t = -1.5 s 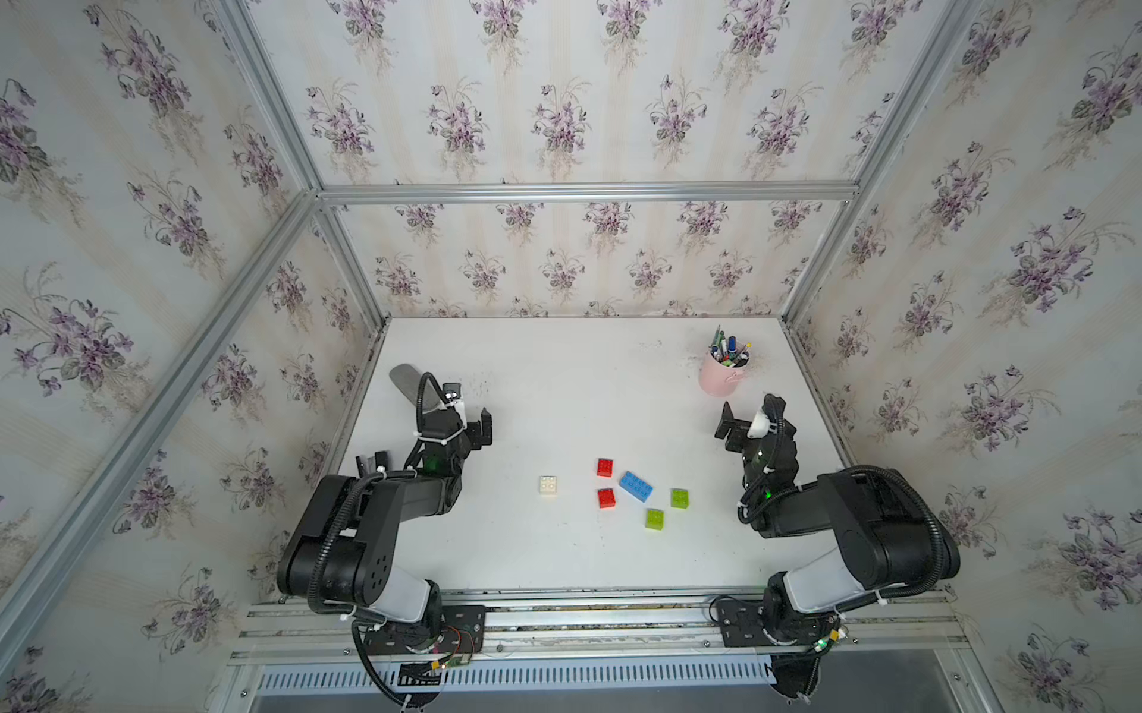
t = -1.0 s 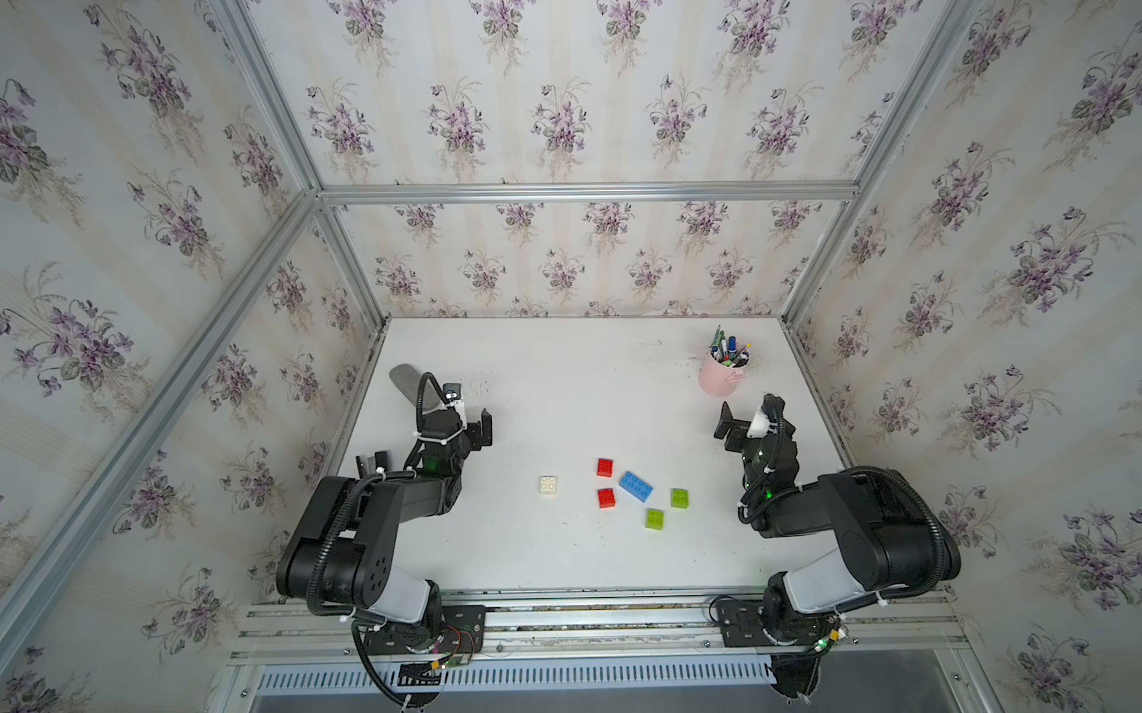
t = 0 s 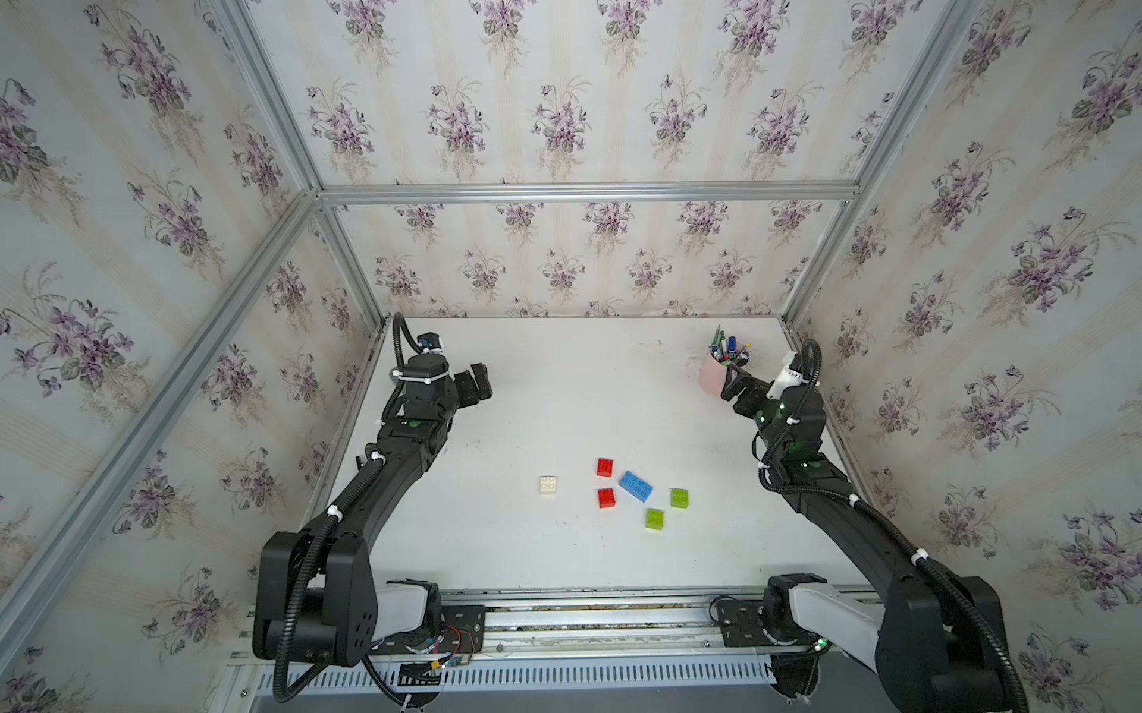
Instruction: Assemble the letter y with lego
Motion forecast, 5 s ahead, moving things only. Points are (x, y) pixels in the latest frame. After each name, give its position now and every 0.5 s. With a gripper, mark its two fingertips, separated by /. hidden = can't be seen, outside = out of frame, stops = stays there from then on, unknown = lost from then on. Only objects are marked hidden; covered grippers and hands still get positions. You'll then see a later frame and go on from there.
robot's left gripper: (443, 379)/(485, 368) (508, 419)/(532, 412) (532, 470)/(555, 466) stops
robot's right gripper: (730, 366)/(769, 382) (707, 407)/(730, 417) (639, 468)/(662, 470) (602, 486)/(622, 485) (589, 463)/(617, 465) (580, 460)/(604, 461) (579, 463)/(602, 462) (595, 491)/(619, 487) (594, 493)/(614, 490) (597, 493)/(610, 491) (590, 473)/(603, 470)

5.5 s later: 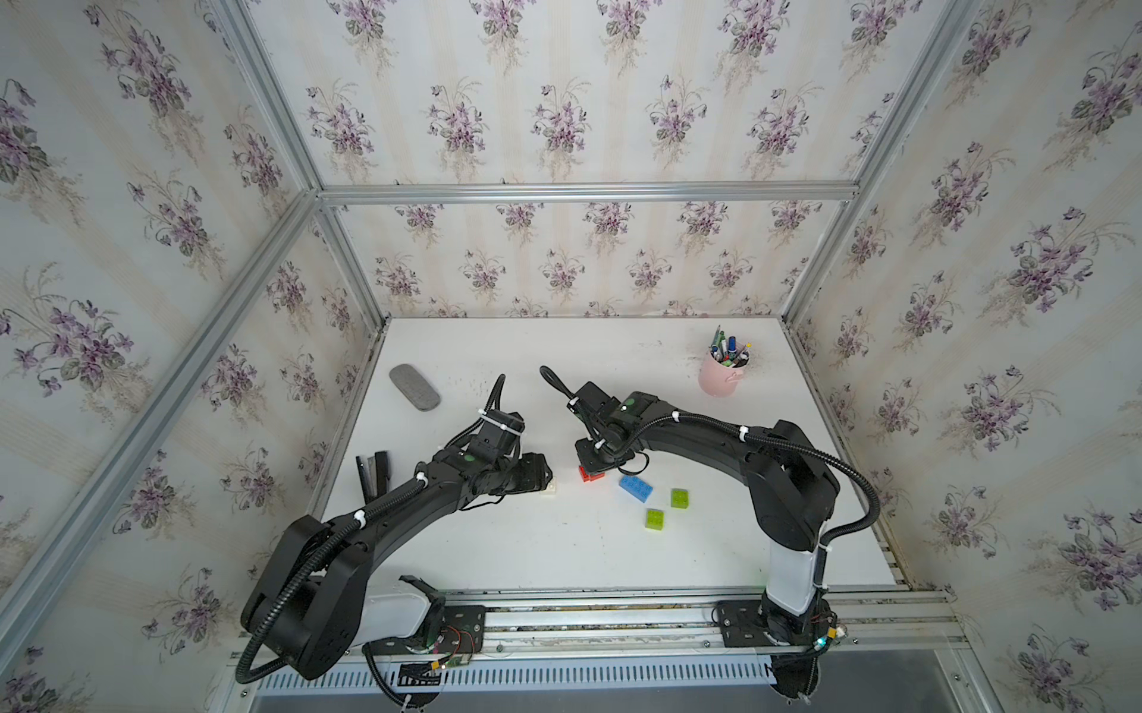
red lego brick: (587, 472) (589, 472) (590, 473) (590, 474) (591, 474) (592, 473) (595, 470) (596, 466) (594, 460) (593, 453) (592, 449)
red lego brick: (594, 471) (594, 474) (593, 474) (591, 474) (591, 473) (592, 471) (595, 468) (596, 464) (594, 458) (593, 451) (592, 447)
robot's left gripper: (526, 480)/(552, 476) (527, 483)/(553, 479) (529, 485)/(555, 481) (528, 487)/(554, 483) (527, 487)/(553, 482) (526, 487)/(552, 482) (526, 487)/(553, 482) (527, 486)/(553, 481) (527, 485)/(553, 481) (530, 482)/(556, 477) (558, 481)/(583, 480)
robot's right gripper: (587, 466)/(599, 462) (588, 470)/(600, 466) (586, 471)/(598, 466) (584, 470)/(596, 466) (584, 471)/(596, 467) (586, 473)/(598, 469) (585, 472)/(597, 468) (586, 451)/(598, 448) (583, 445)/(599, 440) (588, 439)/(609, 433) (632, 466)/(658, 465)

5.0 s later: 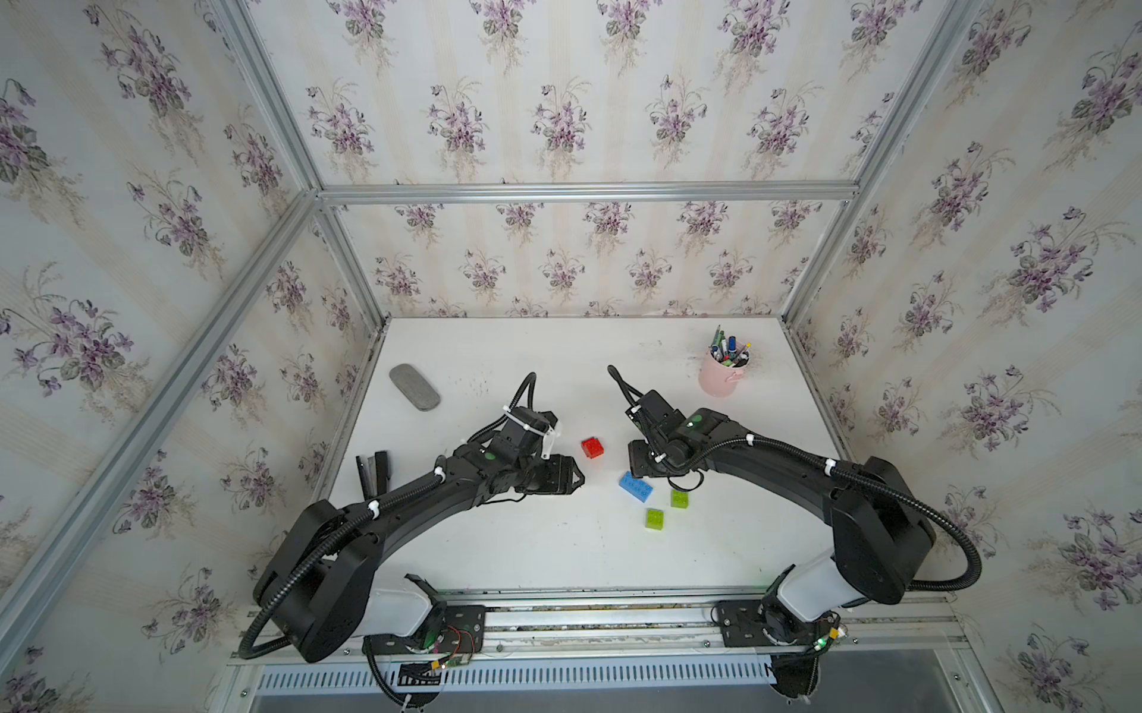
green lego brick: (680, 497) (680, 497) (680, 497) (680, 497) (680, 497) (680, 497) (679, 497) (674, 493) (655, 484) stops
robot's right gripper: (632, 466)/(658, 465) (615, 472)/(640, 472) (599, 482)/(620, 482) (635, 468)/(658, 471) (674, 488)/(697, 493) (670, 489)/(693, 495) (672, 494)/(689, 498) (670, 487)/(683, 490) (647, 479)/(660, 481) stops

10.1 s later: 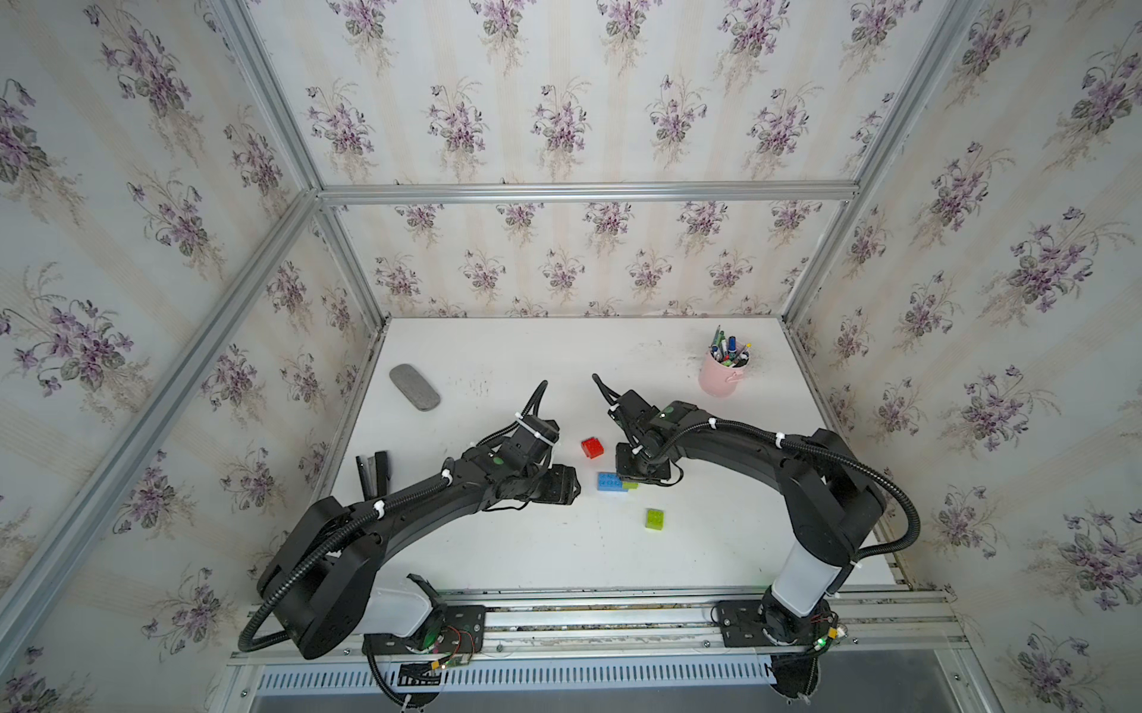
robot's left gripper: (551, 489)/(579, 490) (536, 485)/(566, 485) (533, 486)/(559, 486) (537, 485)/(557, 485) (544, 483)/(558, 483) (574, 473)/(587, 473) (588, 475)/(602, 475) stops

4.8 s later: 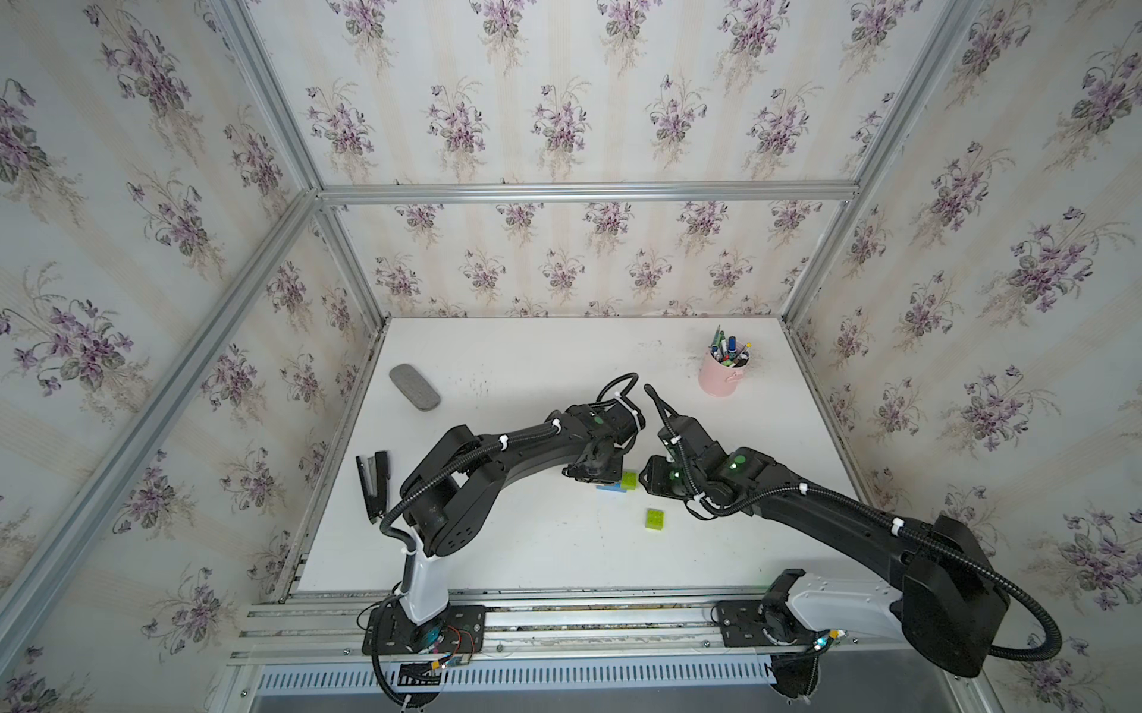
green lego brick: (655, 519) (655, 519) (655, 519) (655, 519) (647, 515) (633, 512) (617, 510) (603, 507) stops
robot's left gripper: (590, 478)/(603, 480) (591, 475)/(605, 477) (585, 471)/(608, 474) (555, 470)/(586, 476) (539, 478)/(570, 483) (523, 481)/(554, 483) stops
robot's right gripper: (641, 478)/(656, 481) (642, 476)/(658, 479) (644, 477)/(662, 482) (648, 504)/(673, 508) (646, 519)/(662, 522) (612, 511)/(624, 512) (598, 506)/(616, 507) (592, 511)/(613, 512) (588, 493)/(608, 491) (600, 472)/(627, 464) (595, 482)/(620, 471)

